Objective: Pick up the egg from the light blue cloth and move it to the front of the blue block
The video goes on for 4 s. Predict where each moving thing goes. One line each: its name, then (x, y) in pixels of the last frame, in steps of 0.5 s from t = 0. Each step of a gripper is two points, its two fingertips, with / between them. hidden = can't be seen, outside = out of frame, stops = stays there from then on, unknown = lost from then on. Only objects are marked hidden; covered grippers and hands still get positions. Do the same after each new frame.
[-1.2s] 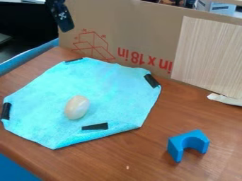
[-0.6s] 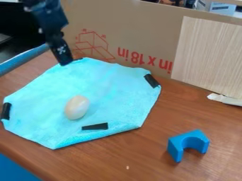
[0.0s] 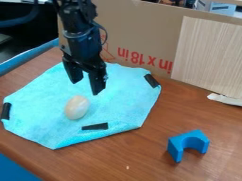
beige egg: (77, 108) (77, 108) (77, 108) (77, 108) (74, 107) (78, 106) (117, 125) (150, 163) (149, 169)
black robot gripper: (76, 82)/(97, 94) (74, 86)/(101, 95) (59, 98)/(86, 104) (57, 104)/(83, 109) (58, 110)/(84, 113) (64, 107)/(87, 111) (107, 120)/(125, 135) (139, 153)/(156, 172) (134, 152)/(152, 180)

